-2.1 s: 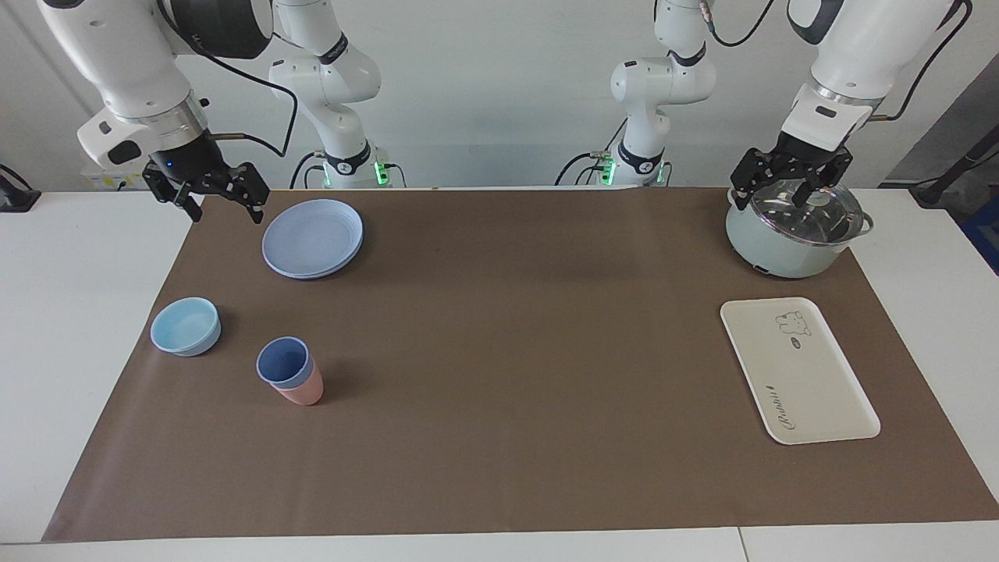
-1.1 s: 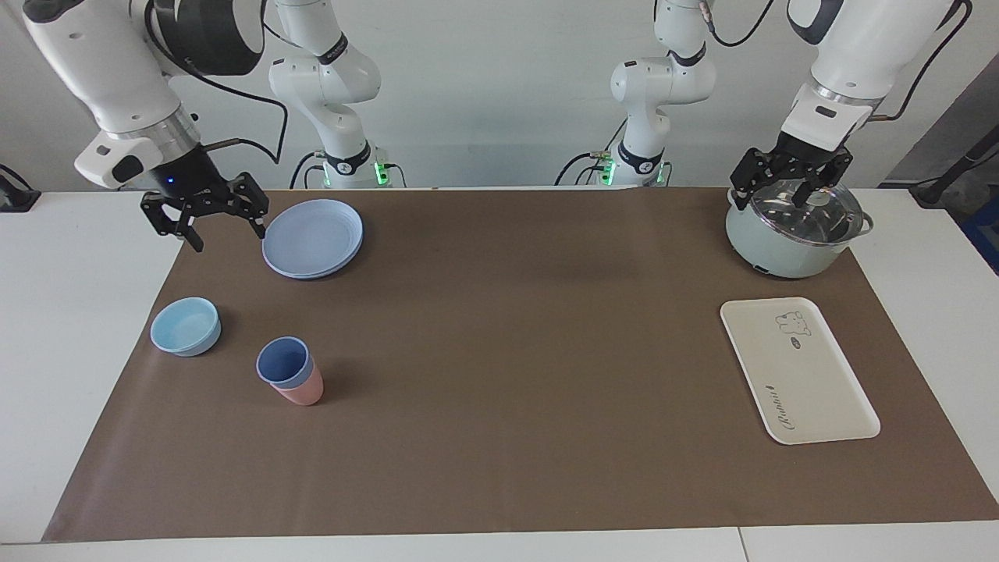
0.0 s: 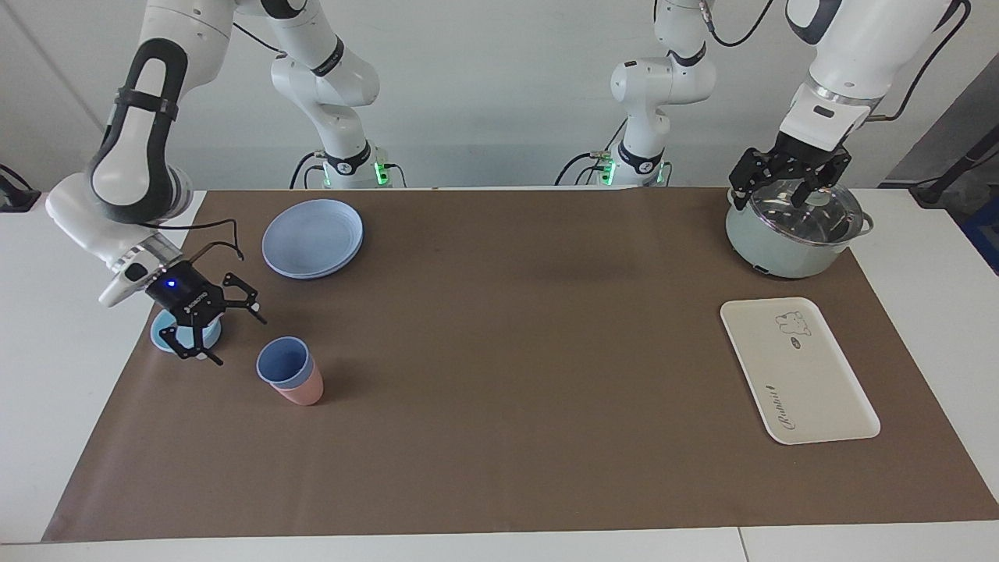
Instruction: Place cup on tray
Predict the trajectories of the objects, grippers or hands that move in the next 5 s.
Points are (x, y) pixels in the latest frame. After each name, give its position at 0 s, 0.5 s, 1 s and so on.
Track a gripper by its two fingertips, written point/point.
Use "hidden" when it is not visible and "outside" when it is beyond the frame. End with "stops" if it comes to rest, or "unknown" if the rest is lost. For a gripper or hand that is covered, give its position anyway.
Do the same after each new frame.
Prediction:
blue cup: (289, 367) (289, 367) (290, 367) (290, 367) (291, 366) (301, 352) (318, 333) (390, 318) (409, 306) stops
pink cup: (295, 378) (295, 378) (297, 378) (296, 378) (295, 379) (305, 360) (317, 335) (380, 320) (392, 307) stops
robot's left gripper: (742, 205)/(795, 203) (739, 205)/(793, 203) (741, 205)/(795, 203) (743, 206)/(797, 204) (741, 206)/(793, 205) (711, 214)/(750, 216) (589, 227)/(619, 226) (486, 273)/(512, 269) (457, 303)/(478, 298) (436, 315)/(455, 309) (430, 310)/(434, 309)
robot's right gripper: (225, 364)/(265, 326) (249, 384)/(286, 347) (275, 394)/(312, 357) (286, 395)/(322, 359) (284, 398)/(317, 368) (294, 383)/(332, 352) (299, 358)/(340, 329) (359, 339)/(396, 313) (377, 326)/(410, 301) stops

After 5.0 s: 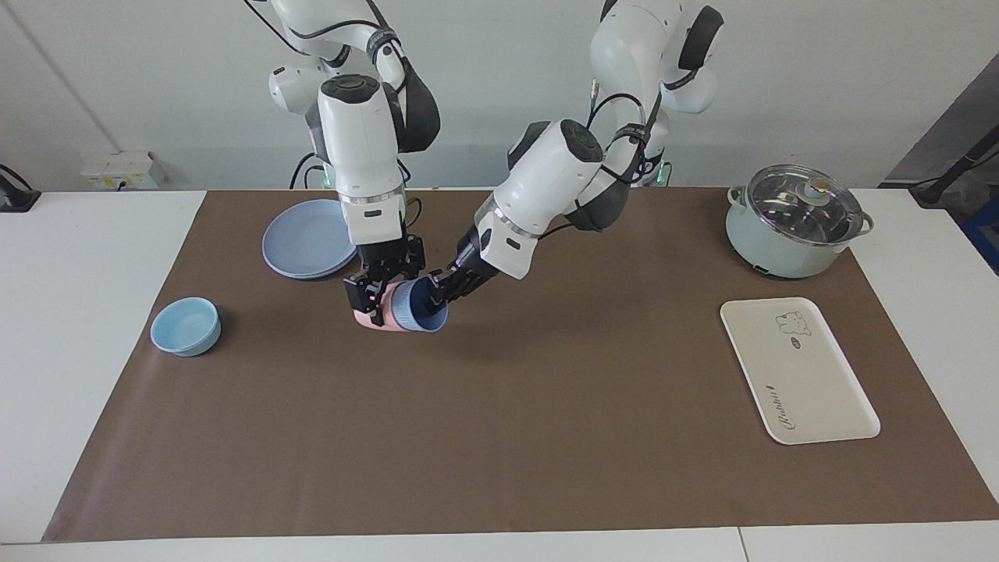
blue cup: (410, 306) (451, 315) (573, 344) (719, 364) (823, 354) (848, 352) (838, 365) stops
pink cup: (389, 306) (386, 308) (385, 311) (349, 330) (283, 362) (287, 385) stops
robot's left gripper: (430, 310)/(434, 309) (450, 313)/(453, 312) (604, 346)/(606, 345) (753, 371)/(757, 369) (854, 352)/(858, 351) (873, 356)/(876, 355) (861, 367)/(868, 365) (841, 361)/(881, 354) (796, 316)/(853, 315) (762, 257)/(821, 255) (761, 225)/(817, 224)
robot's right gripper: (379, 324)/(410, 299) (375, 326)/(407, 301) (376, 326)/(408, 301) (328, 351)/(368, 322) (267, 383)/(309, 352) (273, 407)/(312, 376) (275, 402)/(311, 372) (278, 399)/(314, 370) (278, 398)/(315, 368) (268, 396)/(311, 363) (264, 377)/(313, 346)

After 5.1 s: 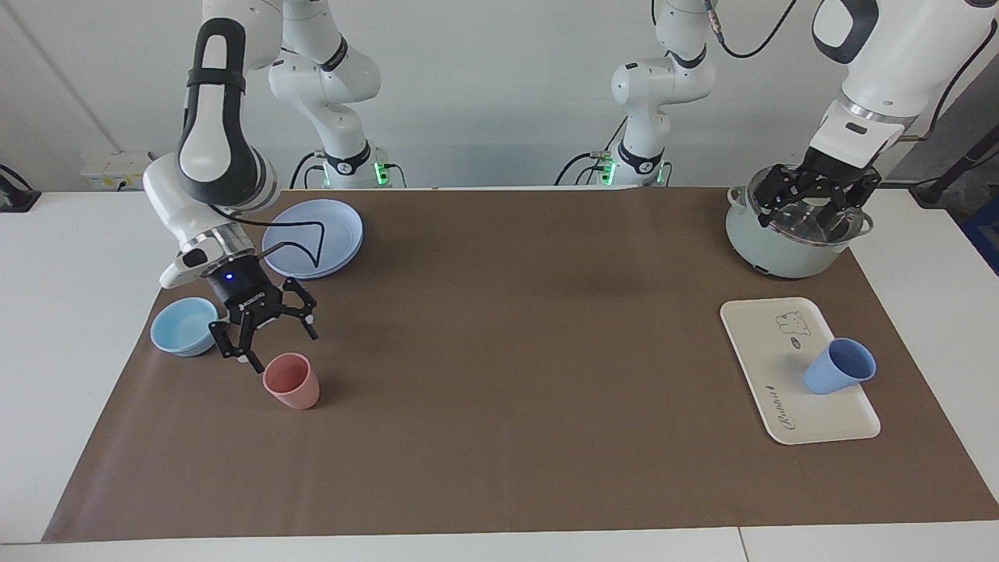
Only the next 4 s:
robot's right gripper: (265, 372)/(315, 341) (247, 347)/(301, 319) (213, 273)/(272, 262) (194, 210)/(251, 212) (189, 205)/(245, 207) (195, 205)/(252, 207) (208, 195)/(265, 199) stops

